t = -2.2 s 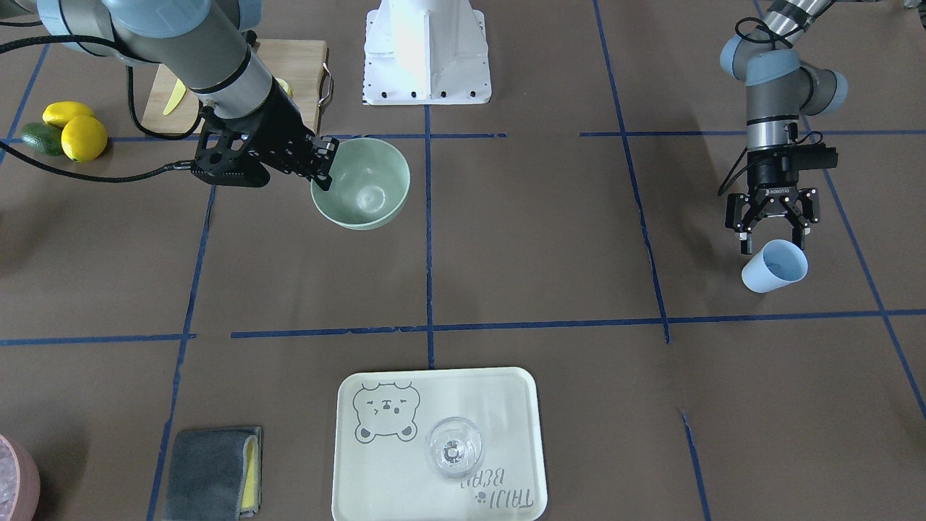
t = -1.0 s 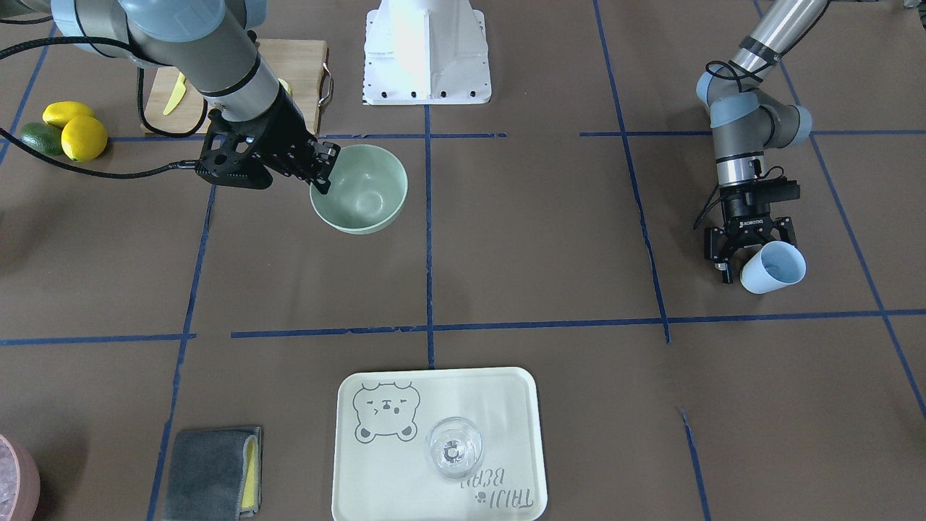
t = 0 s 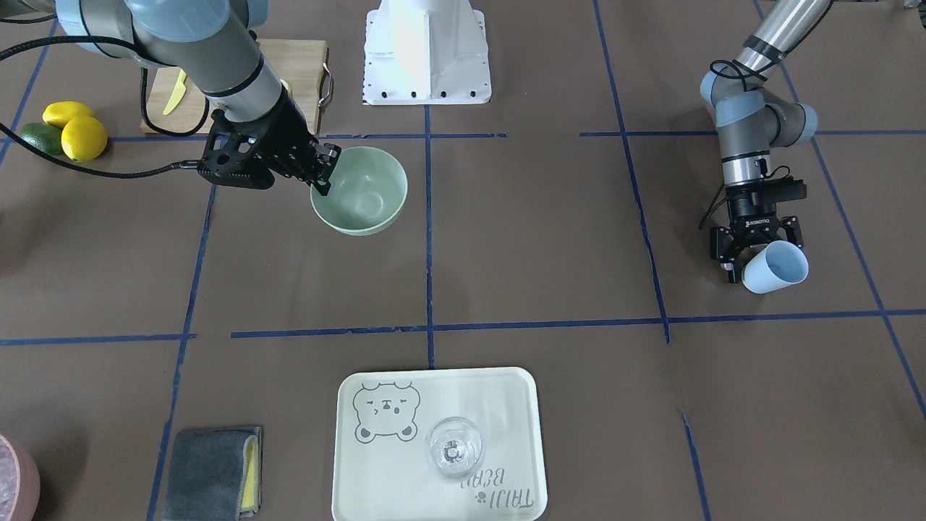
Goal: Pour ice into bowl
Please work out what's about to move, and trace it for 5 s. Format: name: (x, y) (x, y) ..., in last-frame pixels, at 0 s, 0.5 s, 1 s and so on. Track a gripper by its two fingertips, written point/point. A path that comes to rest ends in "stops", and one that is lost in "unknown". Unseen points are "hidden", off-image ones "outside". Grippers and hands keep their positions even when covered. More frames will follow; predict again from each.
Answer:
pale green bowl: (359, 191) (359, 190) (360, 190) (367, 188) (406, 194) (465, 211) (509, 223) stops
light blue cup: (776, 268) (778, 269) (780, 270) (786, 269) (791, 265) (791, 261) (778, 253) (725, 230) (674, 214) (624, 202) (575, 191)
clear ice cubes: hidden hidden hidden hidden (787, 269) (788, 265) (775, 256) (724, 234) hidden hidden hidden
robot's left gripper: (786, 278)/(737, 285) (794, 280)/(745, 288) (791, 284)/(746, 291) (801, 288)/(761, 292) (809, 283)/(764, 284) (809, 282)/(762, 284) (808, 283)/(759, 284) (769, 264)/(719, 267) (670, 228)/(626, 230) (594, 209)/(558, 215) (578, 200)/(557, 213)
robot's right gripper: (325, 192)/(322, 191) (325, 191)/(322, 191) (326, 191)/(323, 191) (339, 187)/(337, 187) (416, 188)/(413, 188) (474, 216)/(471, 216) (493, 227)/(460, 225) (453, 224)/(402, 222) (374, 222)/(322, 223) (355, 223)/(304, 224) (351, 222)/(299, 223)

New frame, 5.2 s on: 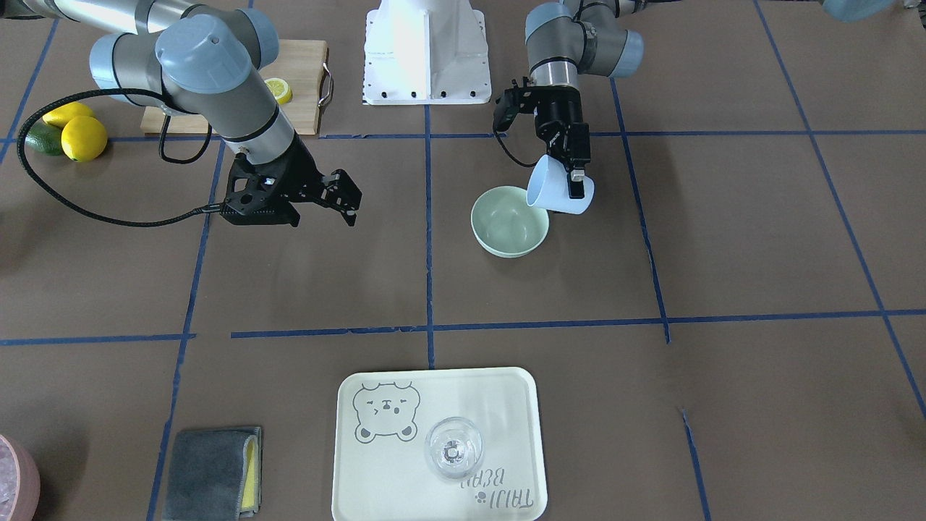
light blue cup: (558, 187) (560, 189) (561, 192) (561, 194) (566, 192) (574, 189) (648, 193) (693, 195) (722, 196) (737, 198) (753, 200)
robot's left gripper: (576, 200)/(560, 213) (566, 198)/(566, 212) (563, 199)/(573, 213) (563, 203)/(578, 215) (563, 198)/(577, 211) (579, 199)/(588, 212) (662, 206)/(661, 218) (727, 211)/(710, 221) (759, 216)/(720, 220) (770, 219)/(726, 220) (769, 225)/(730, 226)
robot's right gripper: (351, 222)/(299, 223) (352, 223)/(300, 223) (352, 222)/(301, 223) (354, 222)/(303, 223) (357, 221)/(305, 222) (360, 219)/(309, 220) (376, 213)/(325, 216) (385, 210)/(334, 213) (392, 207)/(341, 210) (397, 204)/(347, 208) (407, 205)/(357, 208)

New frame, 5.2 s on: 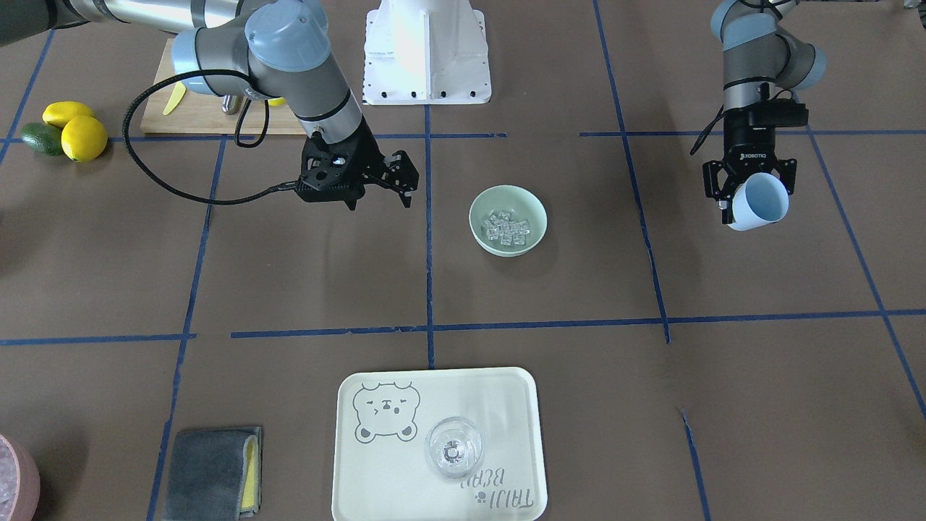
pale green bowl: (508, 221) (508, 221) (508, 221) (508, 221) (508, 221) (508, 221) (510, 220) (512, 217) (490, 217) (462, 216) (352, 213)
light blue cup: (758, 201) (765, 211) (772, 220) (766, 223) (755, 224) (744, 224) (749, 226) (757, 227) stops
clear ice cubes: (506, 229) (506, 229) (506, 229) (506, 229) (506, 229) (506, 229) (507, 227) (508, 225) (488, 224) (463, 223) (359, 220)
robot's left gripper: (770, 227)/(731, 228) (776, 237)/(739, 240) (786, 242)/(749, 247) (785, 244)/(748, 249) (777, 237)/(727, 241) (769, 233)/(719, 235) (774, 233)/(724, 235) (796, 237)/(742, 241) (820, 240)/(763, 245) (873, 245)/(806, 251) outside/(868, 250)
robot's right gripper: (412, 206)/(362, 208) (456, 215)/(405, 216) (490, 225)/(440, 226) (493, 229)/(444, 229) (498, 226)/(450, 226) (479, 227)/(464, 227) (474, 226)/(468, 226) (477, 223)/(473, 223) (480, 222)/(477, 222) (442, 223)/(438, 223) (319, 219)/(316, 220)

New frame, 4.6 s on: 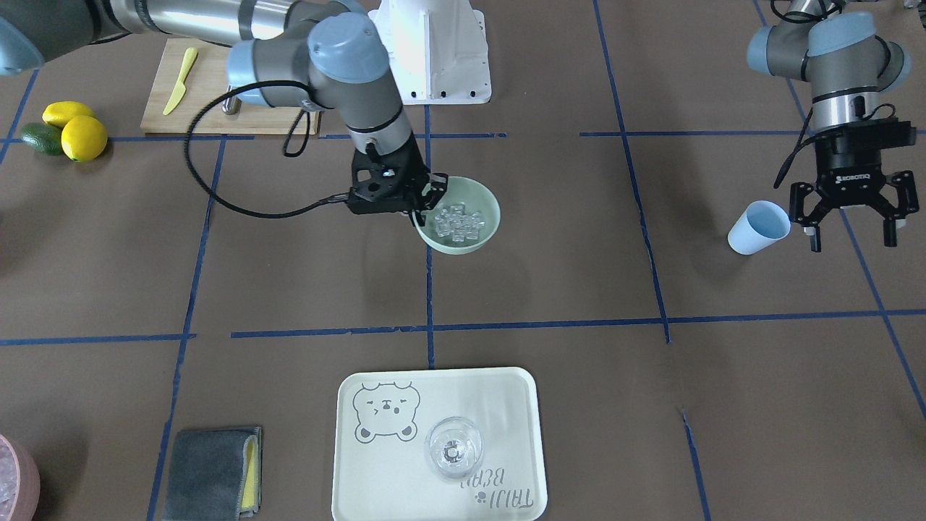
pale green bowl: (457, 216) (327, 212) (260, 213) (186, 223) (112, 234) (90, 237) stops
clear ice cubes: (459, 223) (336, 219) (273, 219) (200, 229) (127, 239) (104, 242) stops
robot's left gripper: (887, 247)/(818, 252) outside/(882, 247) outside/(910, 233) outside/(911, 230) outside/(913, 231) outside/(913, 232) outside/(902, 231) outside/(893, 226) outside/(882, 210) outside/(885, 199) outside
robot's right gripper: (421, 223)/(418, 223) (295, 220)/(291, 221) (183, 228)/(179, 229) (93, 245)/(90, 245) (67, 240)/(62, 241) (36, 243)/outside outside outside outside outside outside

